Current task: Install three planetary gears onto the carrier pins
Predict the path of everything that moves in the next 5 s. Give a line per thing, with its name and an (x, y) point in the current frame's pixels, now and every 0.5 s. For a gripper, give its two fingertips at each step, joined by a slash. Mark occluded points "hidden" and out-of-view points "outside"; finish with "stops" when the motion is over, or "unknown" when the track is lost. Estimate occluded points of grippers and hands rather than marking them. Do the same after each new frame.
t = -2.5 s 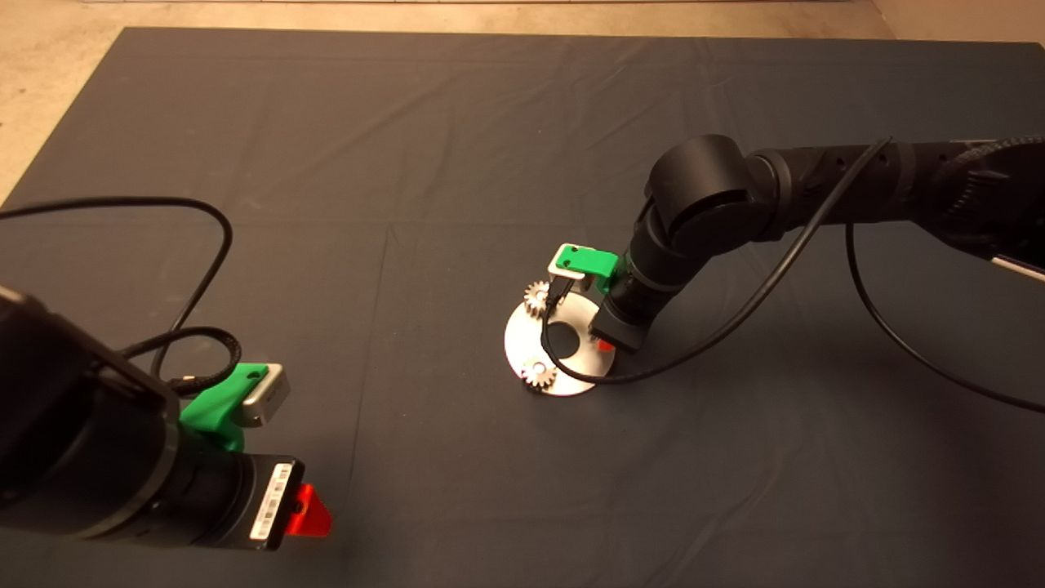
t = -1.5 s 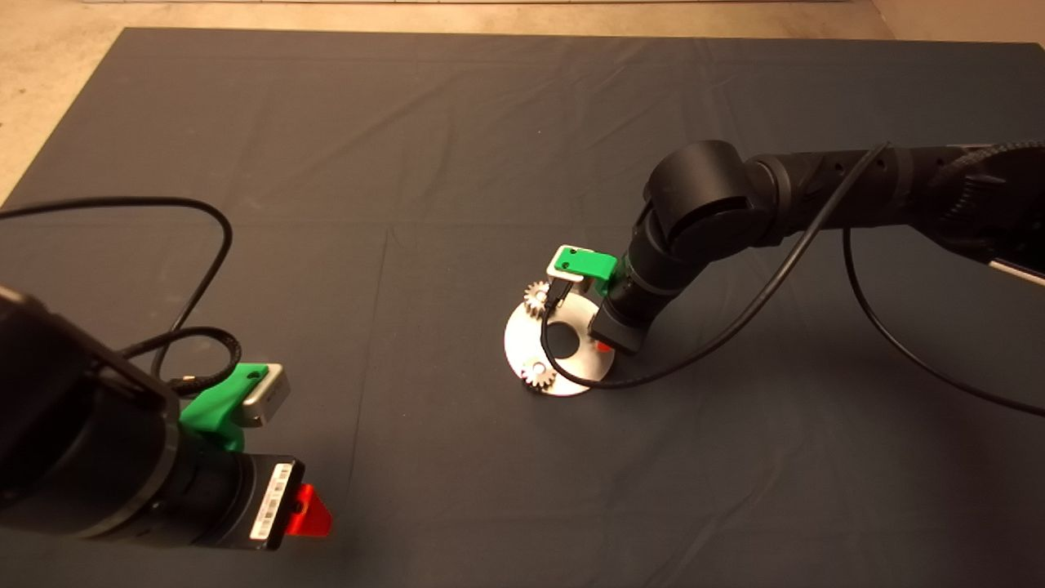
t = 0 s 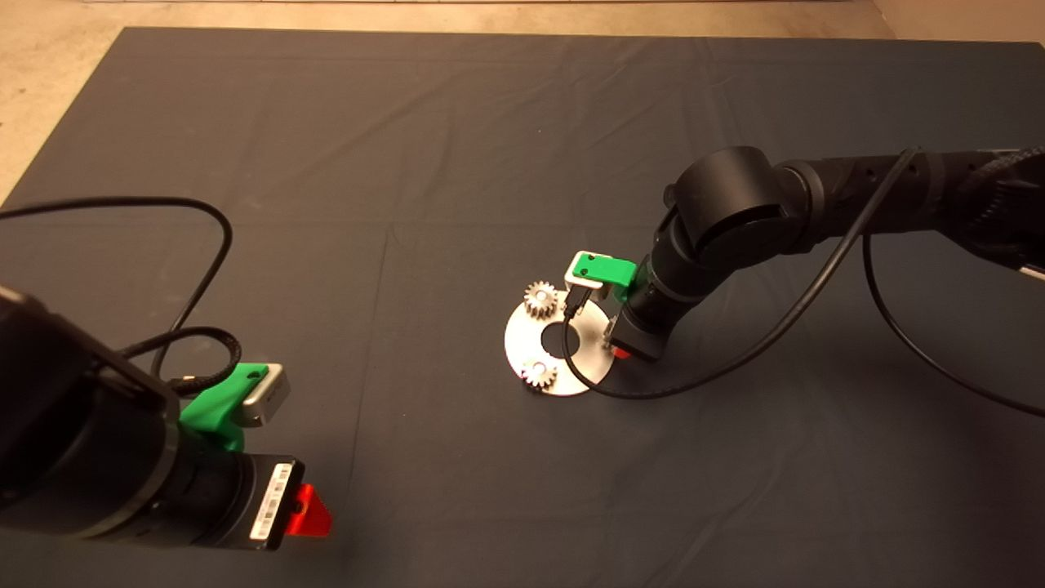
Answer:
robot's right gripper: (619, 349)/(630, 325) (619, 351)/(630, 327) (617, 353)/(627, 329) (611, 345)/(622, 322) (610, 343)/(621, 320) (609, 343)/(620, 320) (608, 342)/(619, 319) (606, 339)/(618, 317) (606, 339)/(617, 317) (605, 339)/(617, 317) (593, 343)/(604, 320)

